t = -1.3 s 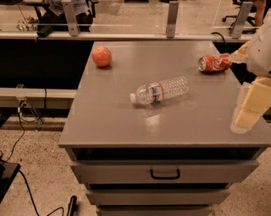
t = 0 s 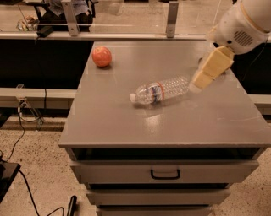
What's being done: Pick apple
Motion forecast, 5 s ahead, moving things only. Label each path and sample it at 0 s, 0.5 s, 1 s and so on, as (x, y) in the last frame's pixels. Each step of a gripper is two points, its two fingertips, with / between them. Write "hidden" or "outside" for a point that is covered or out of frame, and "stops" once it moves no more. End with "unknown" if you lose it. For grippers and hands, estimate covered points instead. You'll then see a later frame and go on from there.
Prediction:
robot gripper with yellow fingers: (194, 89)/(207, 37) (191, 87)/(206, 36) (181, 83)/(199, 36) (166, 77)/(188, 35) (149, 68)/(172, 33) (136, 63)/(161, 32) (130, 64)/(154, 34) (121, 65)/(144, 38) (118, 65)/(140, 40) (111, 66)/(133, 43) (105, 66)/(126, 43)

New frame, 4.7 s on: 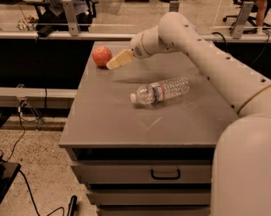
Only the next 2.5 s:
robot gripper with yellow fingers: (109, 67)/(131, 43) (102, 66)/(123, 43) (96, 65)/(116, 43) (92, 66)/(106, 47) (93, 66)/(104, 51) (94, 67)/(104, 51)

